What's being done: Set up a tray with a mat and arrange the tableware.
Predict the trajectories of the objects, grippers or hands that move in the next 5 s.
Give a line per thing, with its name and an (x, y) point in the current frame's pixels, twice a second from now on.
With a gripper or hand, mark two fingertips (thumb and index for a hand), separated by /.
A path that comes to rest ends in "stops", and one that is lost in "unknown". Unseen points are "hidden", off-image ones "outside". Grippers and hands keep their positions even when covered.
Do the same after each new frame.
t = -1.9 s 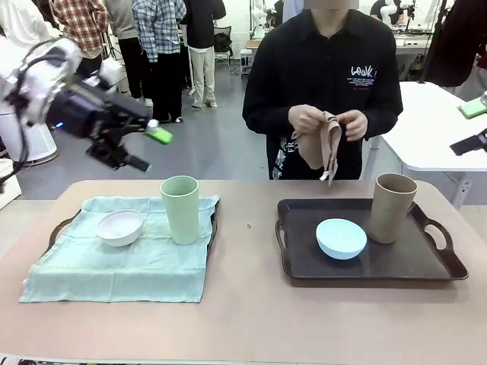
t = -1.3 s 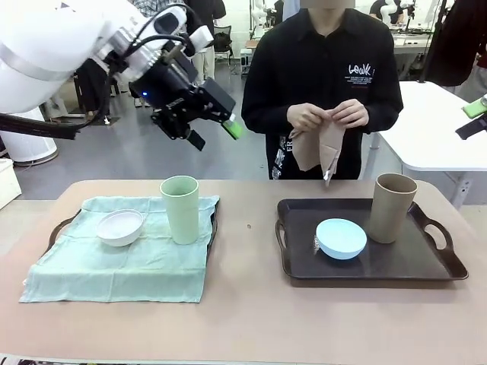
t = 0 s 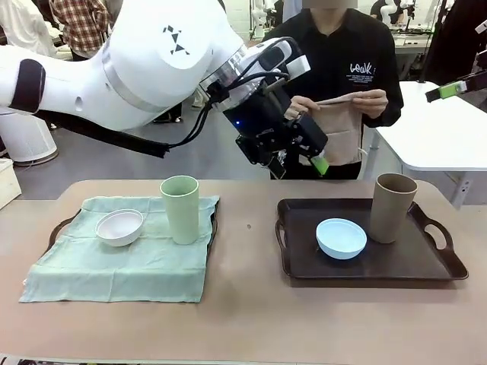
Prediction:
beige cloth mat: (332, 131) (333, 138) (330, 141) (332, 141) (341, 142) (344, 142) (338, 139) (332, 136) (332, 133) stops
hand on the left: (313, 105)/(319, 108) (313, 109)/(318, 113) (315, 111)/(320, 115) (312, 114)/(317, 118) (305, 117)/(308, 122) (303, 117)/(305, 122) (308, 111)/(312, 116) (313, 106)/(318, 110) (307, 101)/(313, 105) (299, 97)/(305, 100) (298, 94)/(303, 98)
hand on the right: (352, 96)/(352, 100) (343, 99)/(344, 103) (335, 103)/(335, 108) (347, 105)/(347, 110) (372, 107)/(374, 111) (380, 108)/(382, 111) (360, 105)/(360, 110) (341, 103)/(339, 108) (345, 96)/(341, 102) (355, 88)/(349, 94) (356, 85)/(350, 92)
robot's left gripper: (324, 170)/(285, 174) (367, 161)/(322, 166) (366, 161)/(321, 166) (332, 197)/(291, 188) (338, 209)/(296, 199) (332, 211)/(291, 201) (324, 223)/(285, 214) (333, 231)/(295, 223) (335, 233)/(297, 226) (335, 235)/(298, 228) (332, 239)/(296, 233)
robot's right gripper: (427, 100)/(440, 96) (425, 141)/(453, 155) (425, 141)/(453, 155) (411, 159)/(440, 173) (404, 170)/(433, 183) (402, 172)/(433, 184) (393, 183)/(428, 194) (387, 189)/(420, 200) (378, 199)/(411, 209) (378, 204)/(412, 214) (377, 207)/(412, 217)

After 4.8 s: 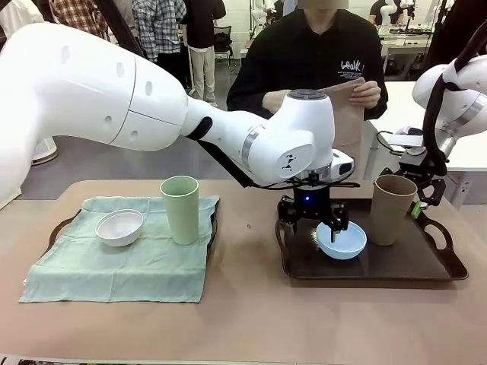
light blue bowl: (341, 239) (341, 239) (341, 239) (342, 240) (341, 240) (343, 223) (347, 190) (351, 148) stops
tall brown cup: (390, 209) (389, 210) (387, 211) (386, 212) (386, 212) (392, 197) (421, 172) (464, 144) stops
beige cloth mat: (333, 129) (331, 133) (328, 136) (325, 140) (325, 141) (330, 147) (335, 149) (341, 140) (350, 165) (361, 193) (367, 219)
hand on the left: (294, 94)/(300, 97) (305, 94)/(308, 98) (316, 94)/(317, 99) (326, 94)/(325, 100) (326, 97)/(324, 102) (302, 110)/(302, 116) (283, 113)/(284, 120) (277, 96)/(277, 104) (279, 142)/(276, 152) (283, 196)/(282, 204) (284, 215)/(284, 224)
hand on the right: (361, 83)/(354, 90) (350, 87)/(344, 95) (339, 92)/(335, 99) (329, 97)/(326, 104) (330, 98)/(326, 105) (353, 102)/(351, 109) (381, 101)/(381, 108) (412, 87)/(414, 95) (428, 141)/(433, 150) (454, 194)/(459, 203) (459, 214)/(467, 227)
robot's left gripper: (333, 239)/(297, 233) (332, 238)/(296, 232) (327, 238)/(300, 234) (326, 238)/(309, 236) (321, 238)/(316, 237) (318, 231)/(317, 231) (324, 192)/(323, 192) (323, 146)/(322, 146) (323, 155)/(321, 155) stops
robot's right gripper: (378, 206)/(412, 216) (373, 208)/(407, 219) (370, 214)/(399, 223) (369, 214)/(399, 223) (379, 221)/(384, 222) (376, 214)/(395, 220) (398, 169)/(428, 183) (450, 143)/(485, 160) (445, 148)/(479, 165) stops

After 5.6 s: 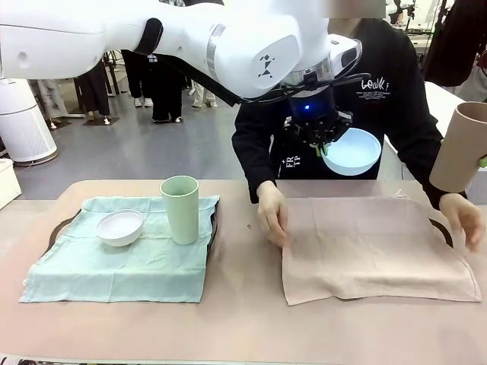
light blue bowl: (351, 151) (351, 151) (351, 151) (349, 156) (347, 162) (342, 178) (334, 199) (331, 208) (330, 220) (328, 227) (327, 228)
tall brown cup: (462, 147) (462, 147) (462, 147) (459, 150) (455, 155) (442, 171) (427, 190) (415, 192) (393, 211) stops
hand on the left: (285, 228)/(285, 240) (273, 204)/(270, 214) (279, 191)/(275, 201) (284, 176)/(281, 186) (290, 161)/(289, 169) (290, 153)/(290, 160) (280, 163)/(278, 169) (258, 178)/(254, 185) (256, 180)/(252, 187) outside outside
hand on the right: (457, 230)/(472, 247) (430, 204)/(441, 214) (410, 192)/(418, 197) (387, 173)/(392, 178) (362, 153)/(365, 159) (337, 142)/(337, 149) (322, 155)/(321, 162) (333, 177)/(336, 183) stops
robot's left gripper: (324, 153)/(323, 153) (324, 153)/(323, 153) (324, 153)/(323, 153) (324, 153)/(323, 153) (326, 155)/(324, 155) (315, 183)/(314, 183) (310, 199)/(309, 199) (308, 209)/(306, 209) (308, 219)/(307, 219) (314, 225)/(301, 224) (316, 226)/(298, 224)
robot's right gripper: (445, 147)/(479, 164) (445, 147)/(479, 164) (445, 147)/(479, 164) (445, 147)/(479, 164) (445, 147)/(479, 164) (417, 172)/(450, 188) (408, 188)/(440, 203) (395, 192)/(423, 209) (376, 210)/(403, 227) stops

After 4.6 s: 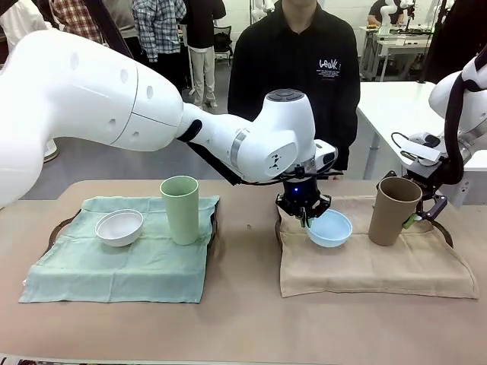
hand on the left: outside outside outside outside (259, 176)/(256, 185) (259, 178)/(255, 186) (253, 180)/(250, 188) (248, 182)/(245, 189) stops
robot's left gripper: (318, 225)/(297, 223) (318, 226)/(297, 224) (325, 222)/(291, 219) (329, 218)/(295, 216) (325, 191)/(290, 189) (281, 161)/(243, 154) (268, 163)/(230, 154) (275, 160)/(237, 153) (275, 160)/(237, 152) (275, 160)/(237, 153) (187, 158)/(149, 150)
robot's right gripper: (376, 210)/(403, 227) (376, 212)/(406, 229) (382, 217)/(414, 234) (394, 209)/(426, 226) (422, 184)/(446, 195) (451, 162)/(456, 160) (460, 167)/(461, 163) (457, 166)/(459, 162) (457, 166)/(459, 162) (457, 166)/(459, 162) (477, 140)/(467, 134)

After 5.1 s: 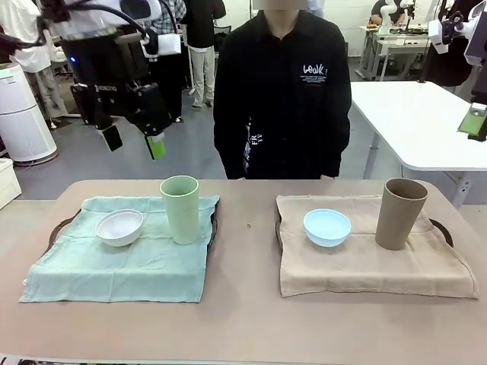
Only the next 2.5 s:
robot's left gripper: (164, 158)/(125, 151) (192, 149)/(155, 147) (109, 157)/(98, 175) (96, 117)/(92, 143) (72, 103)/(74, 133) (82, 133)/(83, 168)
robot's right gripper: (477, 140)/(468, 133) (466, 143)/(466, 127) outside (482, 187)/outside outside outside

